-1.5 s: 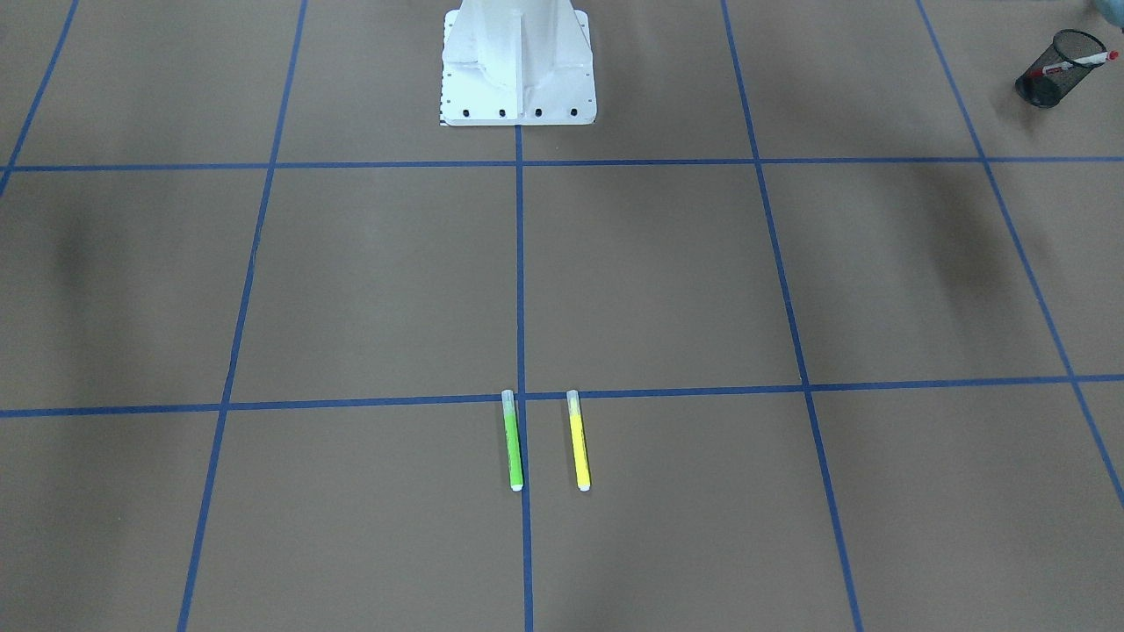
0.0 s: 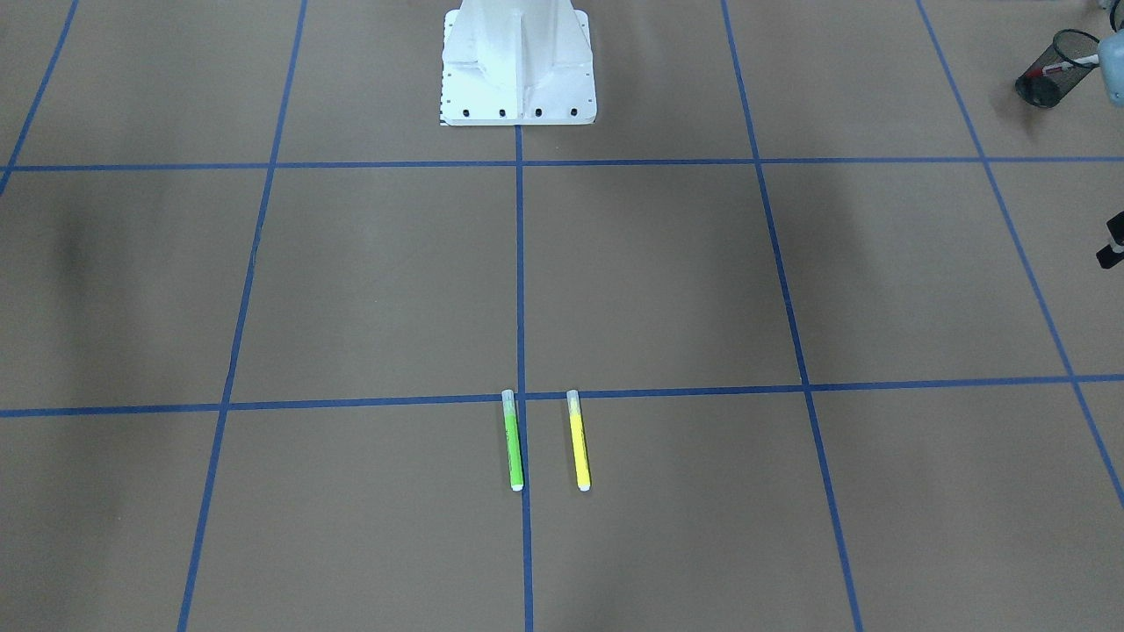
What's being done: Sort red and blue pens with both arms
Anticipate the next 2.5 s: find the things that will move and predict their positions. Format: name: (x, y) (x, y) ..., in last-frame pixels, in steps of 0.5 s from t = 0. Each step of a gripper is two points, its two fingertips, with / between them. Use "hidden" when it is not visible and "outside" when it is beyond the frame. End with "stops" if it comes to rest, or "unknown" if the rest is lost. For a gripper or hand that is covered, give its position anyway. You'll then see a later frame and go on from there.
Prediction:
robot's left gripper: outside/(1094, 260) outside/(1091, 246) outside/(1084, 238) outside/(1066, 197) outside/(1063, 181) outside/(1063, 182)

